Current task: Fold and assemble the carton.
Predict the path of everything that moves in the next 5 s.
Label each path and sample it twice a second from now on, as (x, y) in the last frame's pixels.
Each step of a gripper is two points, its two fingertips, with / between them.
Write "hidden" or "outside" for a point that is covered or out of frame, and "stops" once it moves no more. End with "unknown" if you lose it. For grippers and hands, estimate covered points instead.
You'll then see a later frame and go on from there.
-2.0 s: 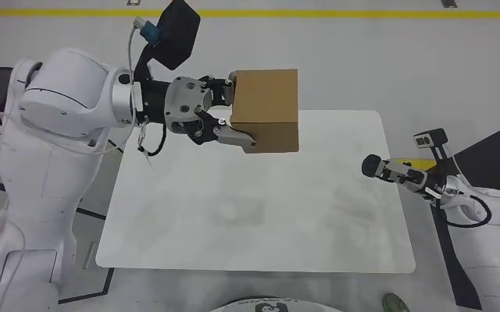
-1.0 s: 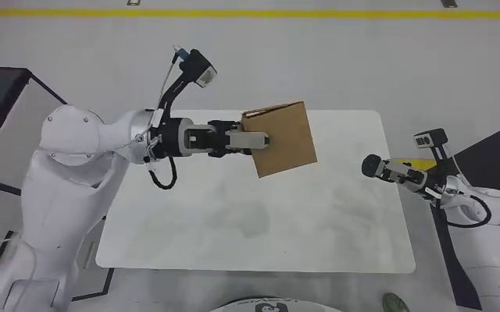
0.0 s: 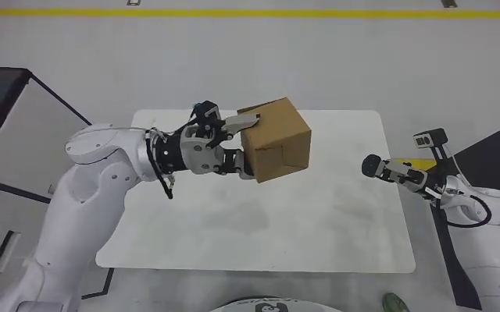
brown cardboard carton: (275, 140) (272, 126) (266, 112) (257, 97) (236, 86) (225, 87) (234, 98) (264, 121) (271, 132) (257, 137) (236, 143)
robot's left gripper: (265, 164)/(258, 118) (267, 159)/(248, 101) (267, 149)/(241, 83) (255, 136)/(232, 80) (232, 119)/(223, 79) (208, 114)/(216, 80) (229, 135)/(221, 86) (267, 167)/(246, 97) (268, 170)/(249, 102) (258, 165)/(238, 117) (245, 167)/(212, 121)

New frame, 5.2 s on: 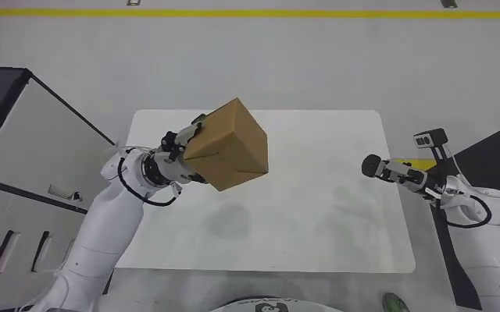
brown cardboard carton: (227, 145) (213, 134) (245, 126) (246, 129) (247, 132) (251, 133) (257, 132) (254, 117) (251, 110) (252, 114) (252, 121)
robot's left gripper: (239, 171)/(200, 127) (229, 161)/(183, 116) (247, 142)/(225, 123) (240, 136)/(220, 152) (244, 123)/(242, 156) (241, 109)/(248, 157) (245, 108)/(253, 156) (242, 95)/(253, 136) (237, 100)/(247, 128) (241, 118)/(245, 112) (239, 128)/(245, 110)

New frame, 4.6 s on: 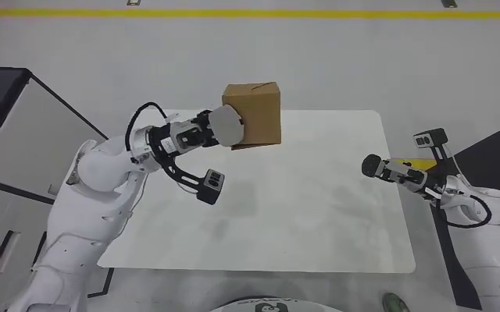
brown cardboard carton: (252, 115) (252, 122) (262, 135) (251, 139) (252, 129) (256, 118) (257, 119) (256, 126) (252, 127) (261, 136) (265, 146)
robot's left gripper: (241, 123)/(244, 110) (241, 138)/(246, 112) (249, 162)/(251, 117) (234, 173)/(242, 113) (242, 159)/(244, 113) (247, 127)/(244, 112) (247, 111)/(249, 132) (248, 113)/(247, 142) (240, 103)/(245, 144) (246, 110)/(250, 151) (257, 126)/(260, 164)

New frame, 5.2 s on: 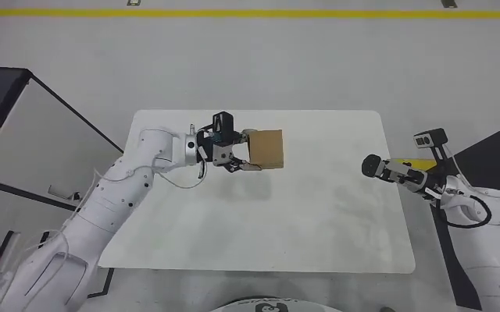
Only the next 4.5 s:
brown cardboard carton: (266, 149) (262, 176) (265, 176) (270, 172) (271, 171) (269, 173) (268, 176) (267, 179) stops
robot's left gripper: (259, 134)/(261, 169) (256, 164)/(256, 195) (258, 165)/(259, 195) (265, 159)/(266, 187) (265, 158)/(266, 186) (262, 163)/(265, 190) (261, 167)/(264, 193) (261, 169)/(264, 195) (257, 163)/(261, 200) (245, 156)/(250, 193)

